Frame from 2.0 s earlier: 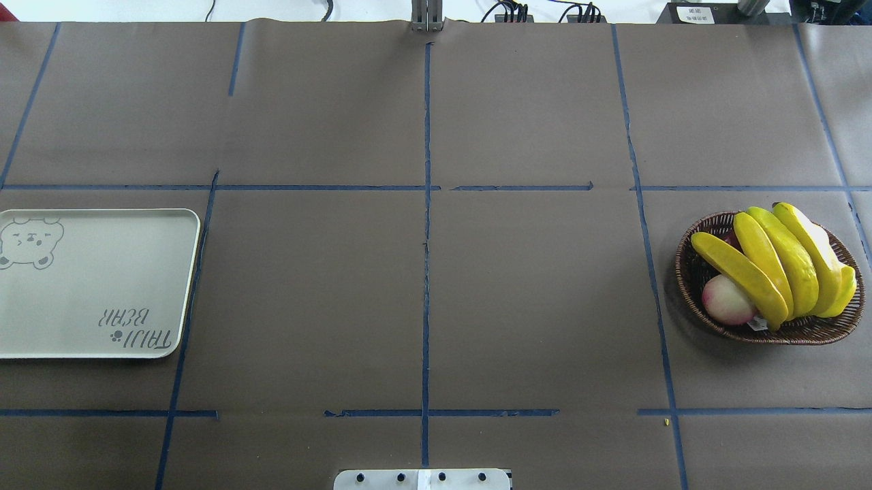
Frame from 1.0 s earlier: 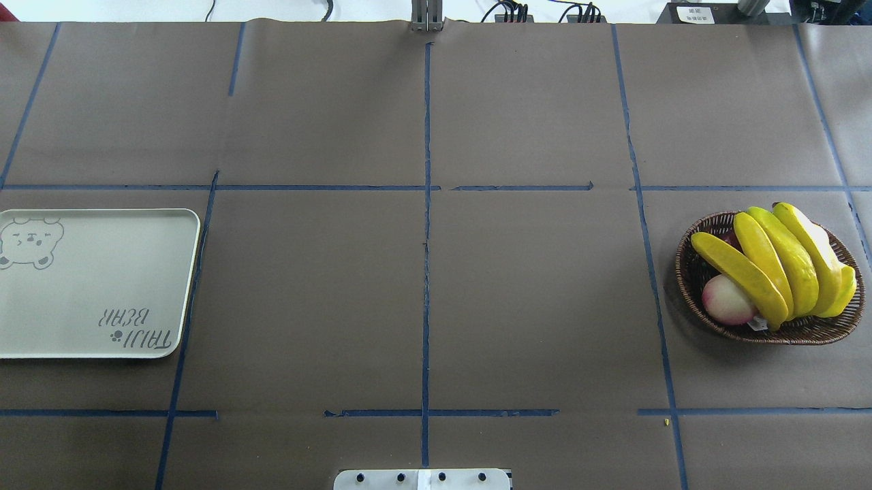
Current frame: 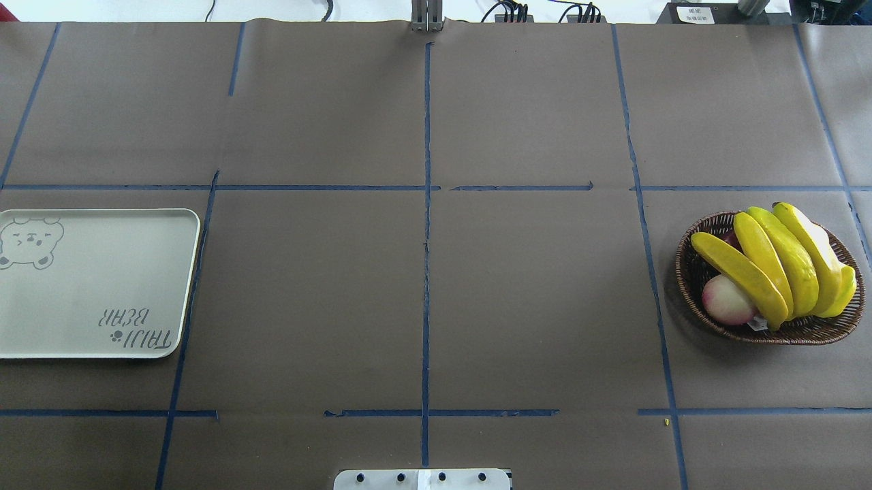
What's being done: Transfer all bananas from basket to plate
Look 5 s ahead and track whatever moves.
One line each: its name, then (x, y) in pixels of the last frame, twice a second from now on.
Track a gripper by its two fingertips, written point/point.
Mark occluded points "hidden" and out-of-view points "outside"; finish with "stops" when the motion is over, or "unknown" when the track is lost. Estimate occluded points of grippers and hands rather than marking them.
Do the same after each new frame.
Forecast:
dark yellow banana: (743, 276) (743, 276) (743, 276) (743, 276) (743, 276) (743, 276) (743, 276) (743, 276) (743, 276) (743, 267) (744, 237)
robot's right gripper: outside outside (871, 163)/outside (791, 200)/(839, 178) (766, 262)/(810, 232) (749, 296)/(789, 264) (747, 302)/(782, 274) (747, 302)/(779, 276) (749, 298)/(774, 278) (755, 287)/(772, 274) (747, 253)/(766, 244)

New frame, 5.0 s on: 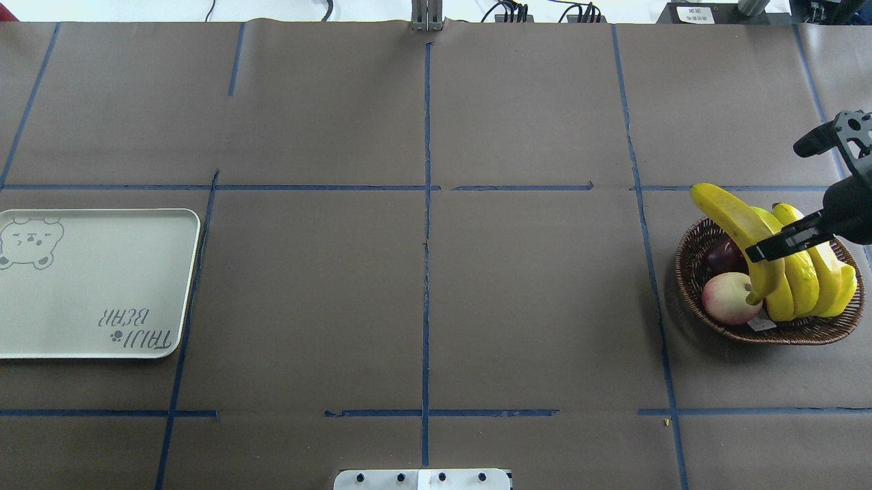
dark yellow banana: (744, 237) (634, 194) (545, 189) (504, 204) (462, 219) (439, 227) (436, 226) (429, 223) (356, 213) (227, 203) (46, 237)
robot's left gripper: outside outside (151, 133)/(193, 109) (291, 150)/(325, 108) (380, 181)/(418, 139) (418, 200)/(457, 160) (439, 214)/(471, 183) (444, 196)/(458, 183) (408, 173)/(421, 160) (248, 173)/(261, 164) (72, 213)/(88, 208)
robot's right gripper: (747, 253)/(766, 244) (630, 191)/(651, 194) (525, 203)/(543, 211) (459, 229)/(477, 236) (438, 243)/(456, 249) (431, 245)/(450, 251) (431, 245)/(450, 251) (429, 244)/(452, 251) (429, 238)/(474, 253) (465, 217)/(510, 235) (555, 177)/(598, 198)

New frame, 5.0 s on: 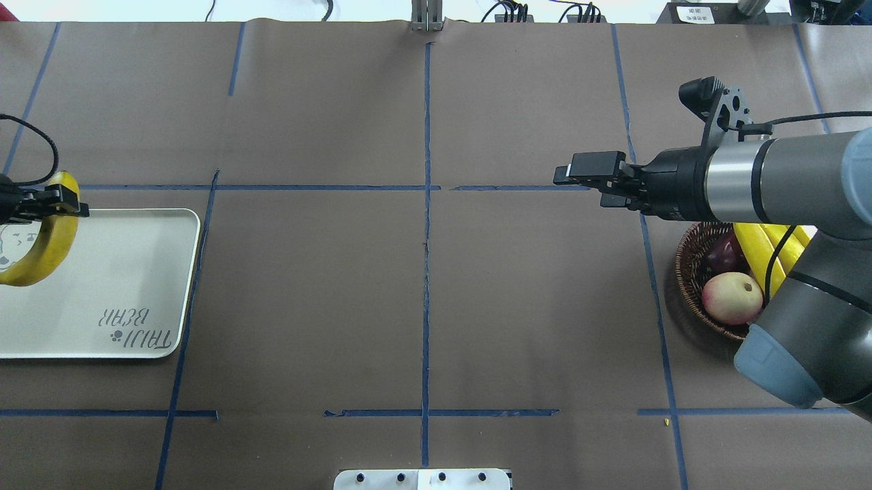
dark yellow banana: (46, 237) (22, 252) (23, 257) (28, 261) stops
robot's left gripper: (72, 213)/(88, 208) (35, 235)/(52, 232) (20, 239)/(50, 235) (20, 234)/(68, 227) (40, 215)/(85, 208) (53, 205)/(98, 197) (59, 202)/(103, 193) stops
robot's right gripper: (555, 177)/(598, 198) (572, 172)/(616, 191) (582, 172)/(626, 191) (650, 173)/(697, 182) (763, 221)/(810, 215) (809, 258)/(857, 248) (808, 259)/(843, 253) (790, 263)/(818, 257) (792, 267)/(817, 262) (793, 268)/(815, 263) (788, 272)/(811, 267)

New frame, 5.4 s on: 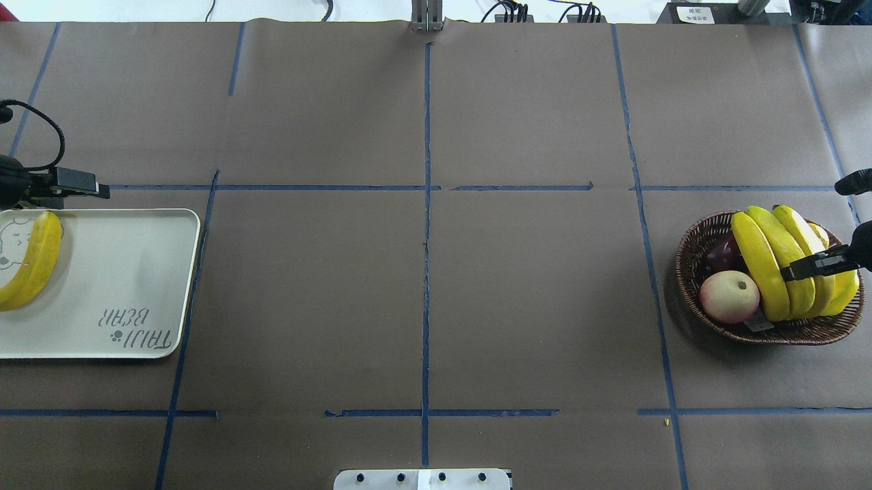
bright yellow banana: (786, 259) (786, 259) (784, 257) (784, 247) (796, 222) (755, 179) (628, 156) (508, 193) (450, 228) (440, 238) (438, 238)
robot's left gripper: (62, 202)/(105, 193) (62, 202)/(106, 193) (63, 202)/(106, 193) (63, 202)/(106, 193) (63, 200)/(107, 191) (71, 196)/(114, 186) (157, 173)/(195, 150) (271, 166)/(307, 131) (360, 185)/(399, 146) (397, 210)/(439, 173) (427, 228)/(469, 193)
robot's right gripper: (784, 275)/(806, 269) (785, 275)/(806, 270) (787, 274)/(804, 270) (789, 265)/(806, 260) (806, 242)/(824, 237) (765, 194)/(780, 193) (630, 153)/(647, 160) (493, 204)/(508, 212) (439, 250)/(455, 256) (434, 255)/(451, 260) (431, 253)/(448, 259)

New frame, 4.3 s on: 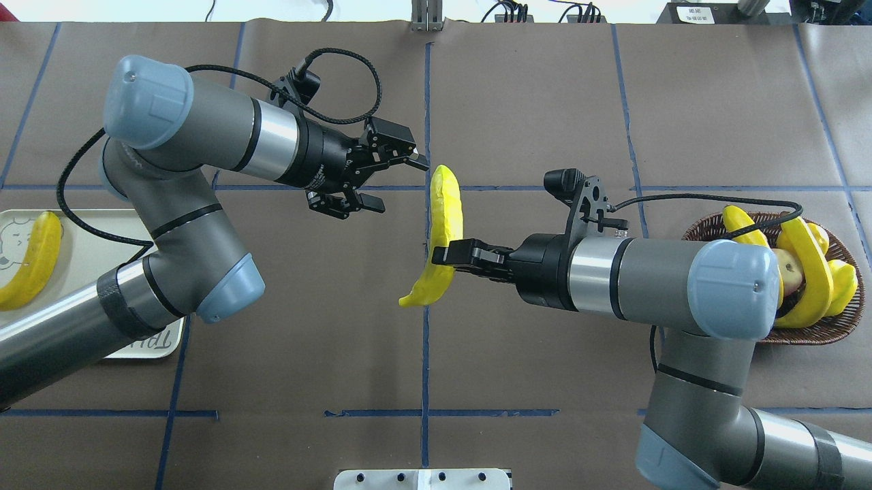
bright yellow banana: (440, 238) (439, 238) (437, 238) (366, 219) (294, 199) (207, 188) (68, 224) (40, 258) (59, 279) stops
robot's left gripper: (384, 203)/(424, 165) (415, 221)/(457, 185) (437, 233)/(475, 203) (446, 220)/(463, 207) (393, 189)/(408, 176) (215, 167)/(231, 159) (60, 217)/(78, 215) (50, 251)/(70, 250) (55, 257)/(102, 257) (82, 222)/(129, 220) (110, 190)/(159, 184)
robot's right gripper: (435, 255)/(452, 260) (432, 254)/(449, 260) (431, 252)/(447, 258) (429, 249)/(453, 257) (432, 238)/(476, 255) (489, 197)/(535, 218) (609, 188)/(654, 198) (654, 194)/(699, 201) (668, 194)/(713, 200) (733, 231)/(779, 226) (803, 262)/(846, 259)

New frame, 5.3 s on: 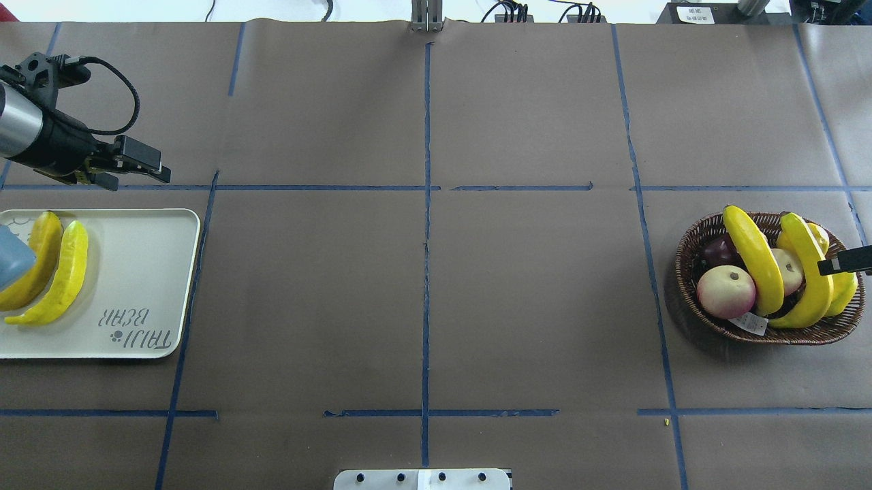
curved dark-tipped banana: (809, 272) (809, 272) (809, 272) (809, 272) (807, 272) (805, 267) (836, 250) (760, 223) (640, 192) (552, 183) (509, 203)
robot's left gripper: (117, 184)/(166, 177) (121, 183)/(170, 176) (122, 184)/(171, 176) (123, 184)/(172, 177) (124, 184)/(173, 176) (124, 183)/(173, 176) (124, 183)/(173, 176) (129, 183)/(178, 175) (199, 174)/(247, 158) (283, 163)/(328, 135) (393, 188)/(439, 156)
robot's right gripper: (820, 268)/(862, 267) (818, 270)/(860, 272) (810, 280)/(852, 282) (803, 283)/(843, 284) (799, 282)/(826, 282) (800, 277)/(817, 277) (832, 261)/(847, 261) (835, 226)/(849, 226) (654, 171)/(671, 174) (510, 210)/(528, 213) (467, 230)/(486, 233)

